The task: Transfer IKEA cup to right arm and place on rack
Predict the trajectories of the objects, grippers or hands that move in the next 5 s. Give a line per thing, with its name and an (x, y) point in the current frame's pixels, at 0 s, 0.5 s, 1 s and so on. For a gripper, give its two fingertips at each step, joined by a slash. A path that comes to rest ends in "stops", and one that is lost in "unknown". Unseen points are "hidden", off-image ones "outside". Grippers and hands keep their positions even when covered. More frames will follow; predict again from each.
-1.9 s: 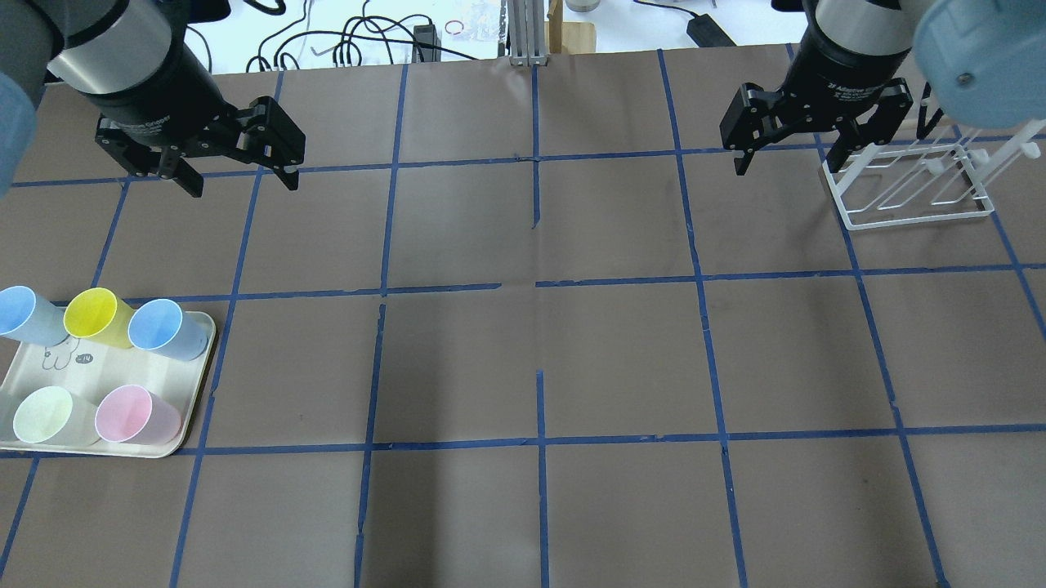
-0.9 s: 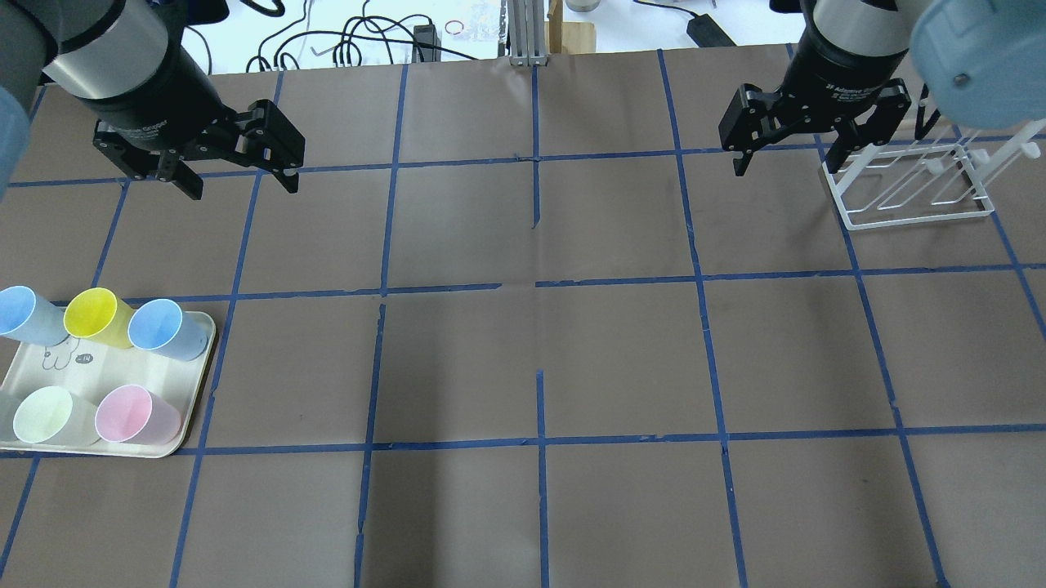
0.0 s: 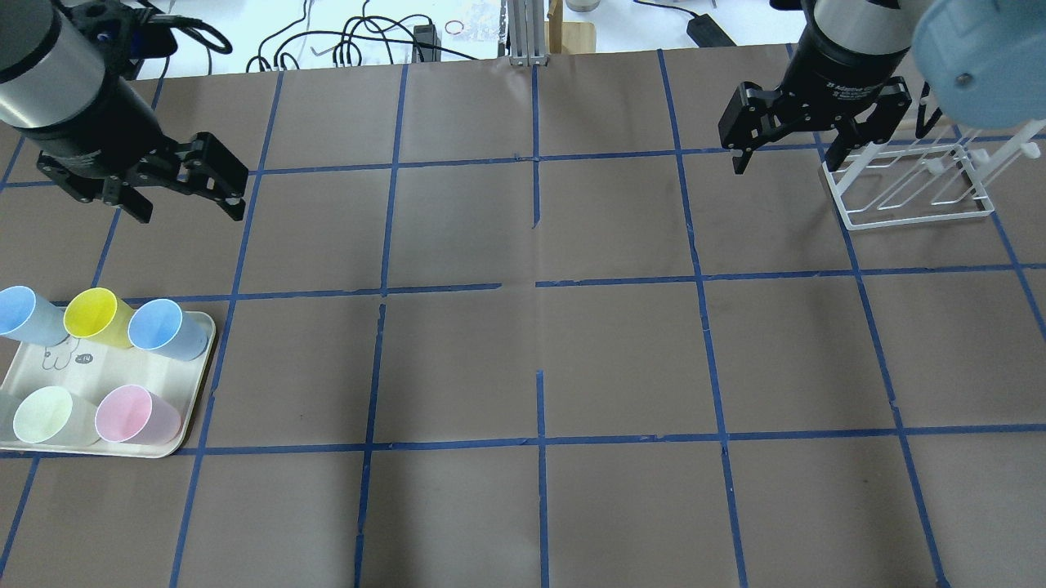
yellow cup: (101, 317) (101, 317) (101, 317) (101, 317) (101, 317) (101, 317) (101, 317) (101, 317) (100, 316) (92, 308) (71, 282)
robot's left gripper: (152, 215)/(238, 213) (62, 249)/(135, 253) (0, 260)/(58, 276) (6, 275)/(54, 295) (37, 289)/(82, 305) (48, 292)/(94, 306) (59, 299)/(101, 312) (64, 303)/(97, 314) (79, 309)/(85, 311) (72, 303)/(73, 304) (41, 277)/(43, 277)

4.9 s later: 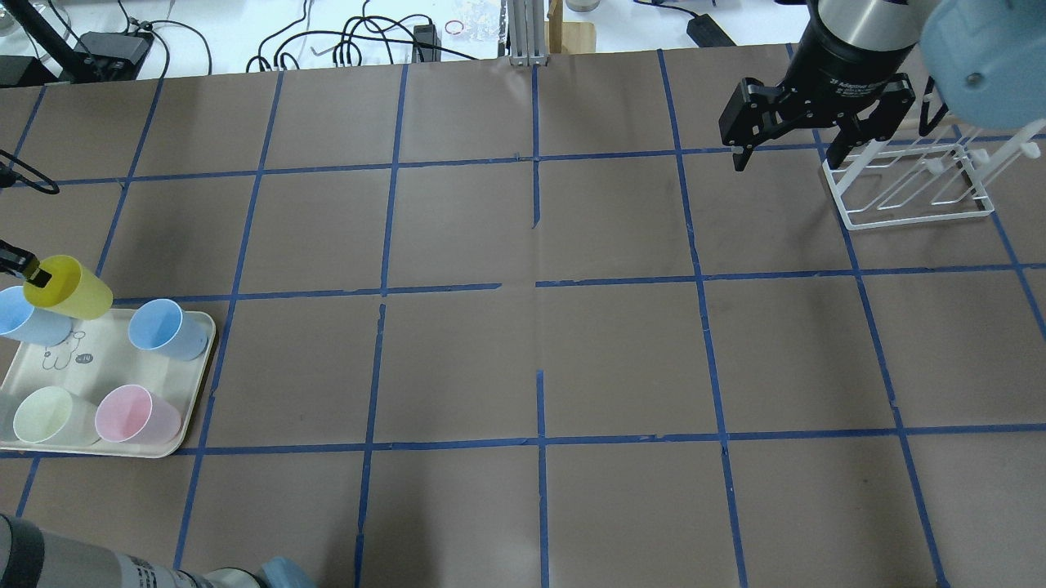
yellow cup: (69, 287) (100, 247) (244, 228) (383, 217) (488, 182) (557, 157) (567, 155) stops
robot's left gripper: (44, 280)/(45, 280) (67, 240)/(68, 240) (222, 227)/(223, 226) (362, 227)/(363, 226) (472, 206)/(472, 204) (547, 176)/(546, 174) (556, 182)/(555, 180) stops
robot's right gripper: (741, 165)/(827, 163) (741, 165)/(827, 163) (738, 168)/(823, 168) (741, 152)/(817, 175) (704, 106)/(756, 168) (663, 40)/(682, 127) (651, 45)/(657, 142) (628, 78)/(638, 174) (602, 95)/(618, 189) (597, 101)/(612, 185) (589, 107)/(604, 184)

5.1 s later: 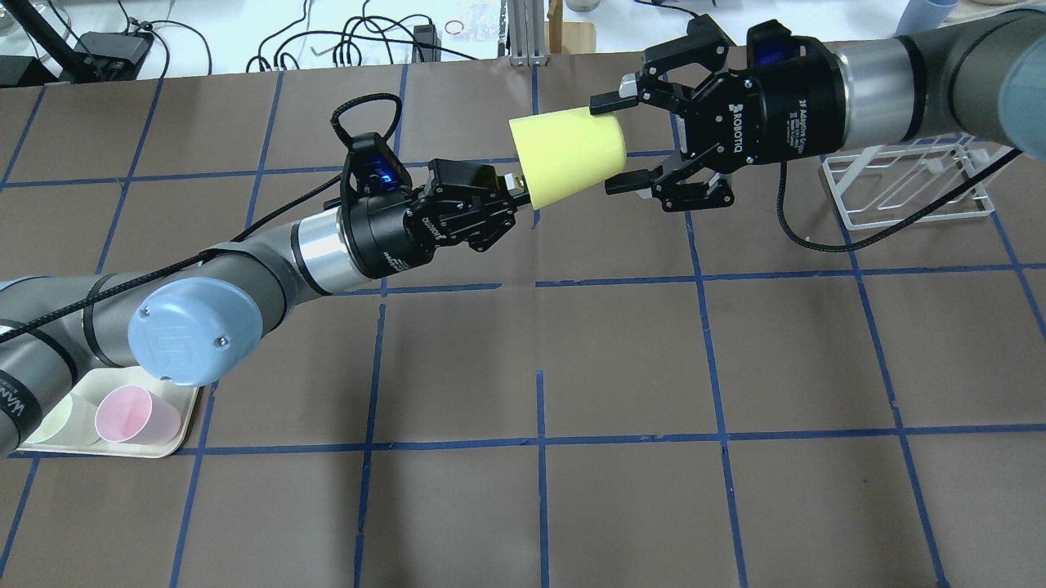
yellow cup: (567, 157) (568, 159) (568, 165) (606, 161) (674, 161) (785, 181) (883, 154) (941, 138) (951, 152) (939, 157) (926, 175)
robot's left gripper: (557, 181)/(556, 179) (556, 180)/(556, 178) (557, 186)/(551, 168) (546, 198)/(528, 151) (513, 207)/(501, 153) (449, 218)/(462, 165) (338, 223)/(390, 198) (217, 191)/(296, 188) (191, 153)/(283, 153) (191, 149)/(284, 148) (188, 140)/(282, 139)
robot's right gripper: (588, 108)/(603, 183) (586, 111)/(599, 178) (587, 123)/(602, 186) (606, 116)/(622, 179) (685, 120)/(711, 174) (785, 150)/(828, 177) (877, 128)/(931, 131) (941, 121)/(996, 116) (940, 136)/(993, 130) (930, 134)/(988, 128) (912, 141)/(987, 136)

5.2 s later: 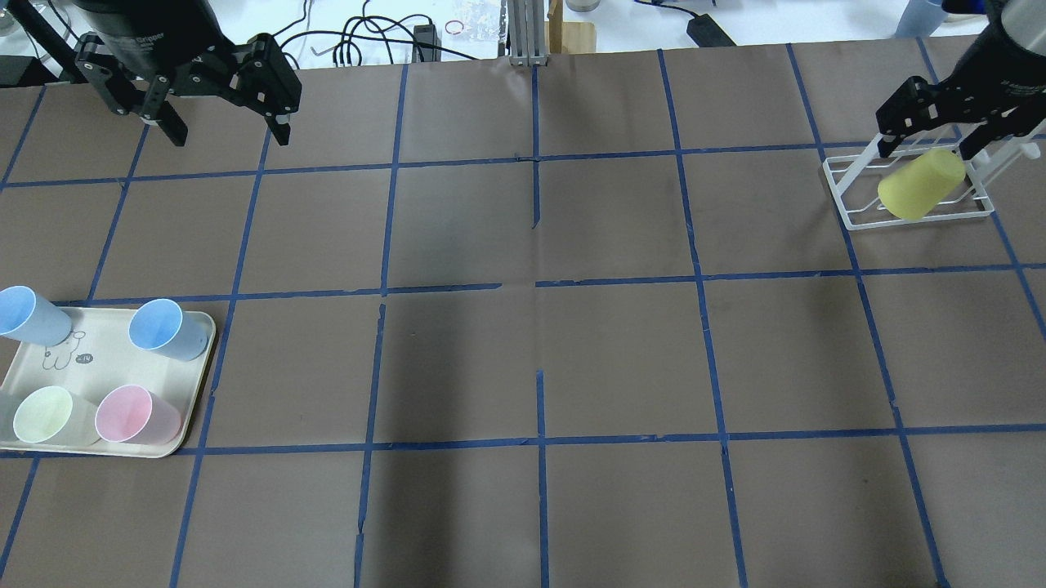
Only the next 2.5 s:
robot's left gripper: (188, 139)/(282, 138) (188, 141)/(283, 140) (192, 147)/(286, 146) (223, 171)/(311, 167) (239, 201)/(322, 198) (224, 190)/(310, 186)
robot's right gripper: (884, 150)/(960, 152) (790, 165)/(873, 176) (742, 180)/(829, 193) stops

